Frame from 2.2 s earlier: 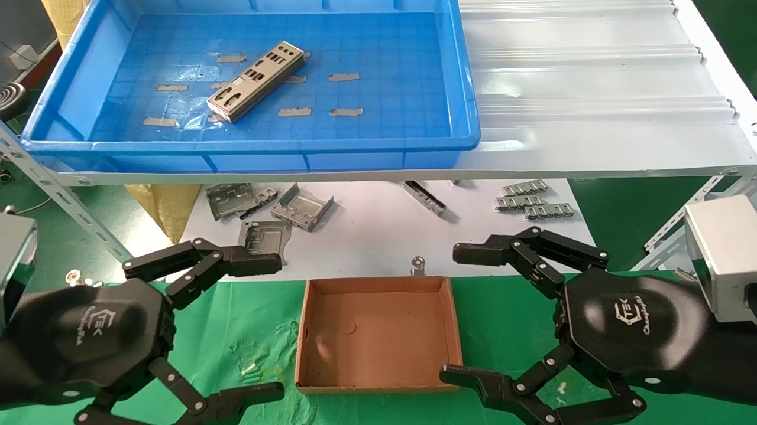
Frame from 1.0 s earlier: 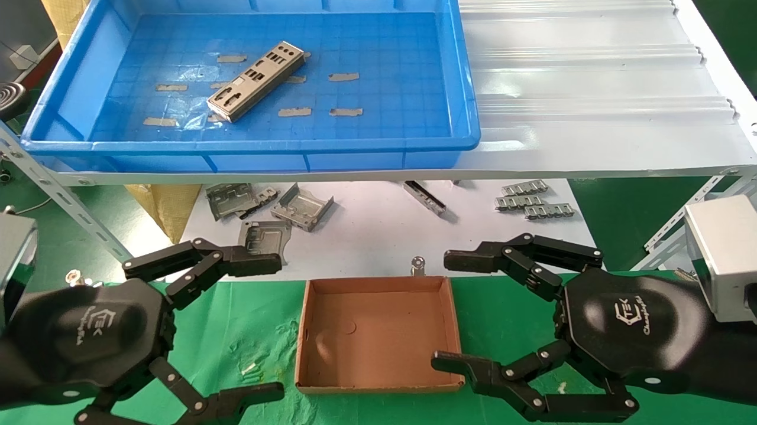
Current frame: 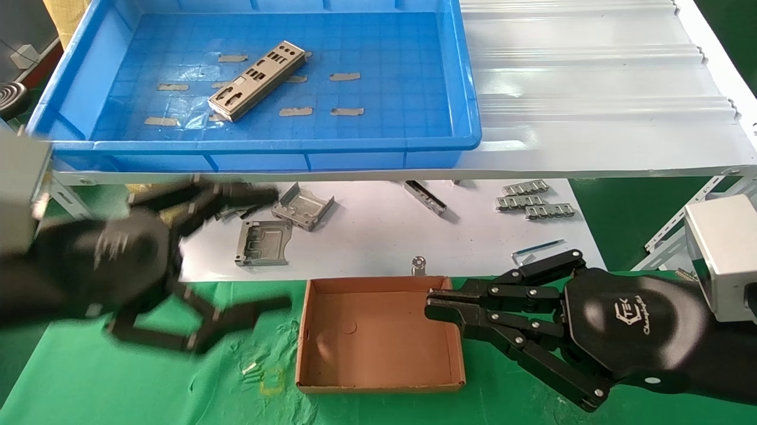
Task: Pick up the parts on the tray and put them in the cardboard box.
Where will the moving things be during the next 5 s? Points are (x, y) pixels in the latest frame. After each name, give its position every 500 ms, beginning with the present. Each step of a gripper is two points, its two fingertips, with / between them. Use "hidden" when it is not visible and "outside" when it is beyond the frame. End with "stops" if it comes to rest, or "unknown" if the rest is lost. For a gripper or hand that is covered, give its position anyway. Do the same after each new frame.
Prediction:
perforated metal I/O plate: (255, 80) (255, 80) (255, 80) (255, 80) (255, 80) (254, 67) (253, 53) (252, 30) (259, 48) (262, 62) (266, 76)
robot's left gripper: (286, 267)/(273, 189) (293, 72)/(260, 30) (282, 76)/(247, 42) (282, 85)/(248, 53) (284, 83)/(257, 58) (281, 72)/(265, 57) (277, 47)/(263, 33) (273, 26)/(259, 13) (280, 49)/(266, 37) (288, 72)/(275, 61) (288, 71)/(272, 58)
robot's right gripper: (427, 317)/(428, 299) (427, 311)/(427, 305) (427, 311)/(427, 305) (427, 316)/(428, 301) (430, 338)/(434, 282) (441, 365)/(445, 263) (448, 377)/(452, 256) stops

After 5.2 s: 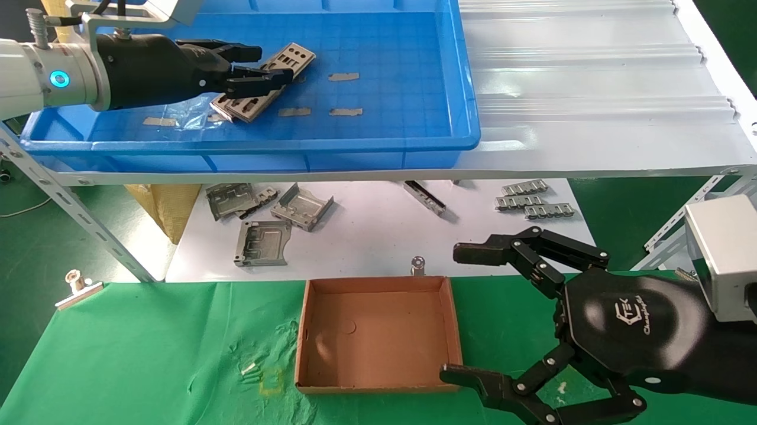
perforated metal I/O plate: (267, 81) (280, 101) (283, 105) stops
perforated metal I/O plate: (259, 84) (259, 84) (262, 85) (263, 85) (264, 85) (264, 85) (264, 85) (264, 85) (263, 78) (260, 51) (292, 83)
robot's left gripper: (288, 72)/(269, 56) (290, 80)/(267, 59) (287, 79)/(274, 67) (282, 66)/(278, 62) (279, 59)/(277, 57) (282, 66)/(273, 57) (292, 78)/(270, 56) (293, 82)/(271, 61) (290, 74)/(276, 61) (285, 39)/(271, 26) (322, 72)/(313, 53)

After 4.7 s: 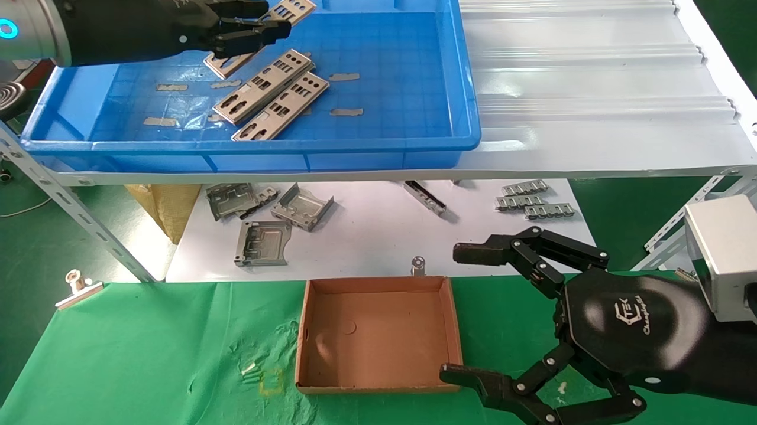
perforated metal I/O plate: (259, 37) (313, 114) (353, 267) (377, 323) (365, 292) stops
brown cardboard box: (380, 335) (380, 335) (380, 335) (380, 335) (371, 314) stops
robot's left gripper: (295, 37)/(282, 22) (336, 114)/(330, 92) (371, 269)/(371, 245) (392, 323)/(393, 302) (390, 306)/(390, 285) (410, 324)/(409, 285) (411, 322)/(407, 265) (394, 311)/(385, 250) (360, 302)/(349, 237) (319, 314)/(310, 239) (280, 365)/(278, 268)

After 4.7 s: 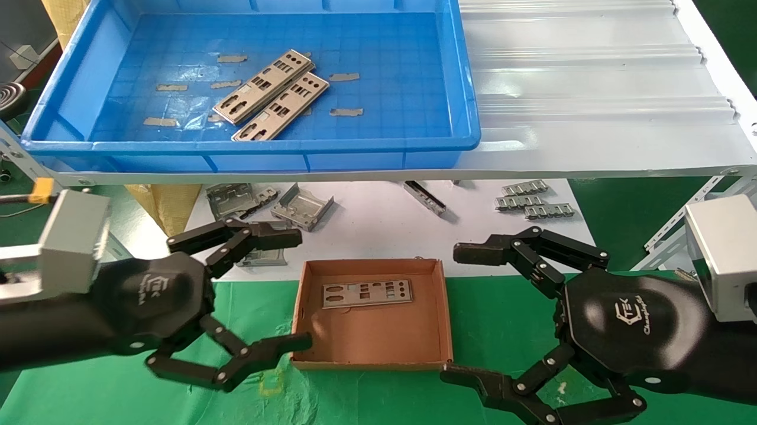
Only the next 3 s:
robot's left gripper: (303, 329)/(295, 247) (272, 385)/(272, 280) (271, 386)/(272, 280) (273, 381)/(273, 278) stops

